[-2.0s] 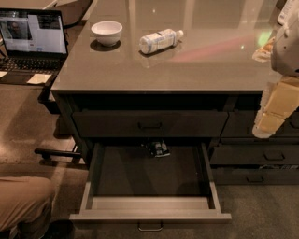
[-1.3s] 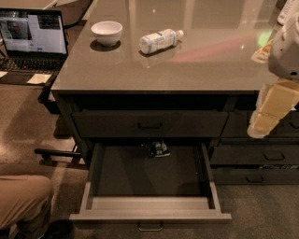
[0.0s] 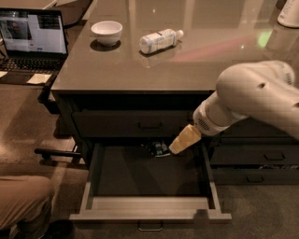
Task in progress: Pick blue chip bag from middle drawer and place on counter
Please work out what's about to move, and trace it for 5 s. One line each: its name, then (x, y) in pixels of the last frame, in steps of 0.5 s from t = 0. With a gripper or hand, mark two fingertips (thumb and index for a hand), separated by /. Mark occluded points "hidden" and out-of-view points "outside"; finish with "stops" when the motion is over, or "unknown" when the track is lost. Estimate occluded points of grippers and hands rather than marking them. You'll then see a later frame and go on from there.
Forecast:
robot gripper: (173, 151)/(177, 140) (167, 150)/(172, 141) (164, 150)/(169, 141) (162, 159)/(166, 149) (158, 169)/(162, 160) (149, 171)/(153, 162) (138, 171)/(143, 164) (139, 171)/(143, 163) (139, 169)/(144, 162) (140, 160)/(150, 151) (140, 154)/(154, 144)

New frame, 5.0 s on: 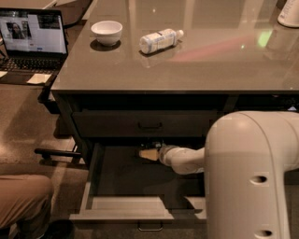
blue chip bag: (156, 147) (155, 146) (153, 146) (152, 146) (150, 147) (149, 148) (149, 151) (155, 159) (165, 163) (176, 164) (188, 166)
robot gripper: (140, 154)/(154, 144) (139, 151)/(156, 143) (137, 149)/(155, 141) (136, 148)/(153, 141) (140, 148)/(151, 142) (142, 148)/(150, 144) (143, 151)/(149, 148) (150, 162)/(155, 157) (160, 167)/(165, 160) (171, 169)/(176, 162) (183, 172)/(187, 163)

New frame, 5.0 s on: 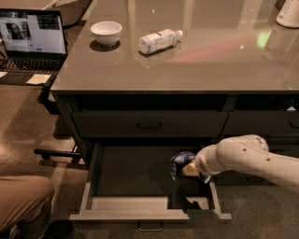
blue chip bag: (188, 166) (194, 156) (201, 145) (203, 131) (195, 106) (178, 83) (164, 63) (157, 58) (151, 54) (151, 59) (152, 62)
black VR controller: hidden hidden hidden hidden hidden hidden (22, 214) (31, 224) (40, 234) (36, 234) hidden
robot gripper: (183, 172)/(187, 163) (189, 162)/(194, 152) (196, 152)/(201, 141) (198, 138)/(203, 125) (190, 115)/(195, 101) (172, 92)/(178, 79) (157, 70)/(163, 59) (150, 66)/(156, 55) (144, 61)/(149, 51) (144, 64)/(150, 54) (143, 67)/(151, 53)
human hand: outside outside outside outside outside outside (26, 224)/(21, 207) outside outside (32, 237)/(41, 231) outside

